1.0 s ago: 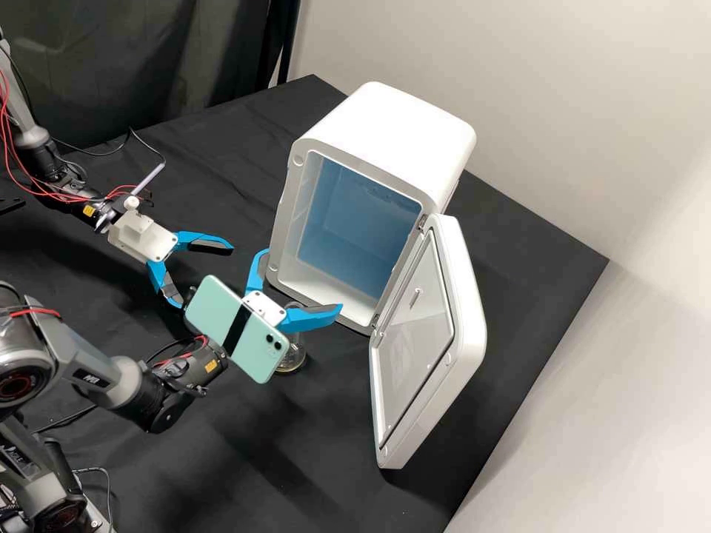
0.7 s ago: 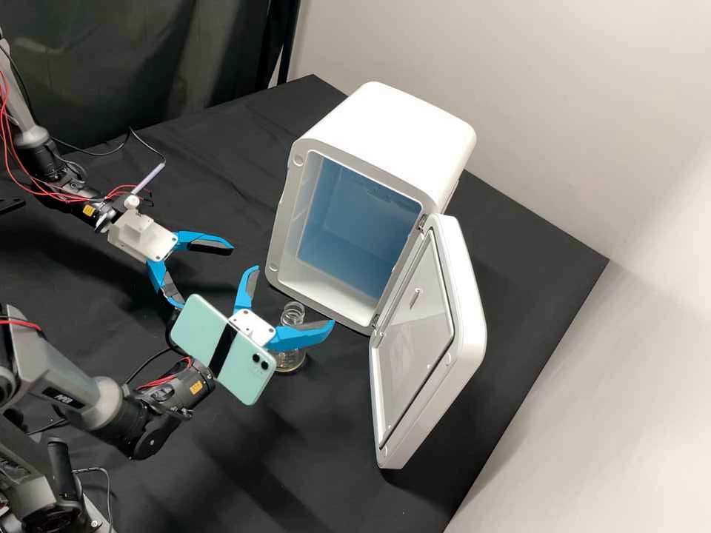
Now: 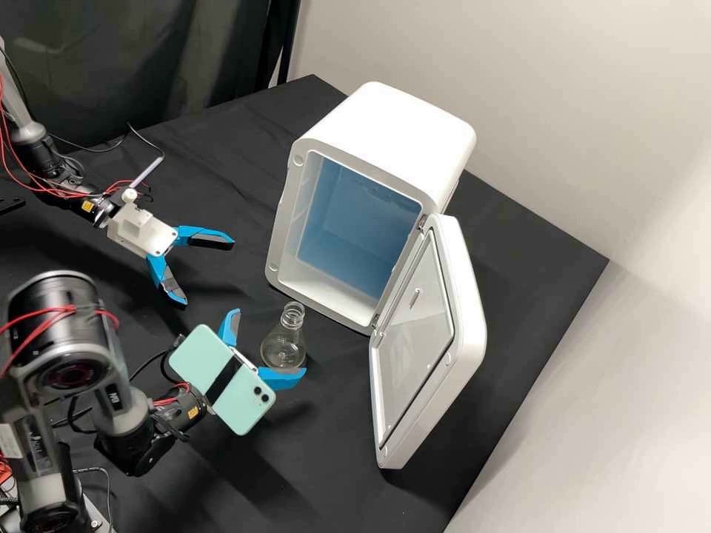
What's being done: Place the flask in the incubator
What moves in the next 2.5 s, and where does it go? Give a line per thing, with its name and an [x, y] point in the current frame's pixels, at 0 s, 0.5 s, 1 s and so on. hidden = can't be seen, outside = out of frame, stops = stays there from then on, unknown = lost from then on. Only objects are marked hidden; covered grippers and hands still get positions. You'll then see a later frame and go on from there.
robot's right gripper: [271, 369] [292, 380] [292, 361] [302, 366] [315, 360] [313, 358]

